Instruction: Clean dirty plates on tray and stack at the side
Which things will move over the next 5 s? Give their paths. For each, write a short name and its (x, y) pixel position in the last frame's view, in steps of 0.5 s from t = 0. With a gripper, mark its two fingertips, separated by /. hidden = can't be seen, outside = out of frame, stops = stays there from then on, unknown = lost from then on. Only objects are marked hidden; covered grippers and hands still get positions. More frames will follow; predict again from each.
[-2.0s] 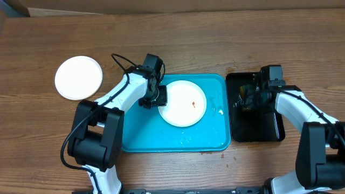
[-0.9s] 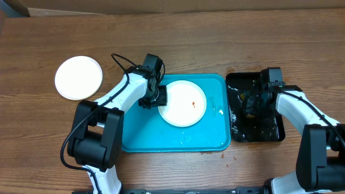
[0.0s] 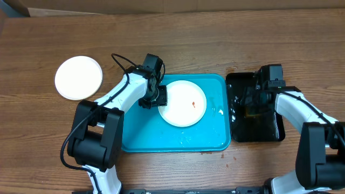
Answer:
robot's right gripper: (243, 97)/(256, 100) (243, 101)/(256, 103) (242, 104)/(259, 107) (247, 112)/(254, 113) (249, 105)/(255, 106) (247, 92)/(257, 93) (244, 92)/(259, 94) (248, 102)/(257, 103) (252, 100)/(253, 101) stops

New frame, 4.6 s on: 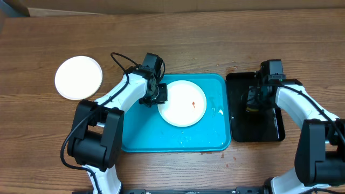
green and yellow sponge: (252, 100) hidden hidden hidden hidden (240, 82) (208, 86) (201, 95) (203, 101) (201, 104) (198, 103)
robot's left gripper: (158, 101)/(163, 100) (159, 103)/(160, 103) (160, 102)/(160, 102) (160, 102)/(160, 102) (159, 101)/(160, 101) (161, 102)/(162, 102) (164, 103)/(165, 103) stops
robot's right gripper: (253, 100)/(254, 101) (254, 100)/(255, 101) (256, 102)/(256, 102) (261, 93)/(261, 93) (260, 88)/(260, 88) (245, 82)/(245, 82) (208, 84)/(208, 84) (204, 92)/(204, 92) (205, 98)/(205, 98) (203, 103)/(203, 103) (189, 104)/(189, 104)

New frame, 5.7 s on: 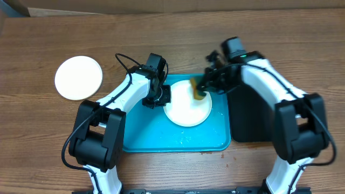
white plate with sauce stain: (188, 103) (188, 103) (188, 103) (188, 103) (188, 106) (188, 87) (220, 82) (246, 80) (252, 80) (229, 75) (175, 65)
green and yellow sponge: (198, 88) (242, 93) (255, 97) (256, 97) (256, 97) (256, 97) (256, 97) (256, 97) hidden hidden hidden
robot's left gripper: (164, 104)/(165, 103) (163, 104)/(167, 103) (163, 104)/(167, 103) (163, 104)/(168, 104) (165, 106)/(165, 106) (164, 84)/(164, 84) (191, 68)/(191, 68) (224, 75)/(224, 75) (237, 79)/(237, 79) (236, 79)/(236, 79) (194, 67)/(194, 67)
robot's right gripper: (199, 88)/(199, 88) (248, 91)/(248, 91) (246, 95)/(266, 98) (271, 71)/(296, 80) (284, 72)/(308, 84) stops

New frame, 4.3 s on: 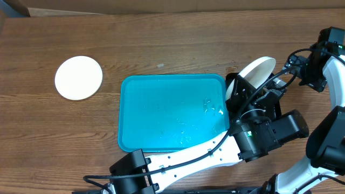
white plate with sauce stain: (251, 79) (197, 69) (143, 59) (83, 63) (78, 77) stops
robot's left gripper: (237, 76)/(237, 76) (217, 76)/(217, 76) (138, 60)/(139, 60) (59, 80)/(59, 80) (60, 92)/(71, 73) (125, 85)/(139, 75) (161, 92)/(184, 91) stops
robot's right gripper: (284, 72)/(308, 84) (284, 72)/(308, 84) (284, 72)/(308, 84) (284, 72)/(308, 84) (284, 72)/(308, 84) (284, 72)/(308, 84) (265, 76)/(282, 91) (244, 99)/(265, 105) (248, 103)/(260, 106) (247, 96)/(261, 100) (246, 89)/(261, 93)

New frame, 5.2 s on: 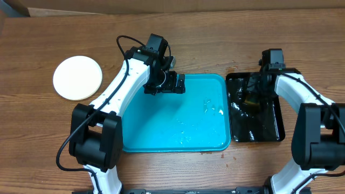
robot's right gripper: (247, 86)/(260, 90) (246, 80)/(264, 84) (248, 82)/(263, 86) (253, 61)/(279, 68) (255, 55)/(282, 63) (255, 56)/(282, 63) (299, 48)/(338, 57) (324, 106)/outside (288, 102)/(321, 102) (258, 108)/(285, 108) (256, 109)/(286, 108)

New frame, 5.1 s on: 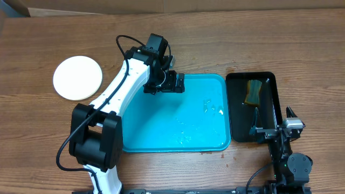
robot's left gripper: (160, 90)/(184, 90) (160, 90)/(184, 90) (160, 90)/(184, 90) (147, 53)/(176, 56) (48, 91)/(92, 87) (52, 125)/(91, 119) (66, 109)/(96, 104) (83, 111)/(109, 105) (90, 115)/(115, 109) (93, 116)/(121, 112) (94, 115)/(122, 113)

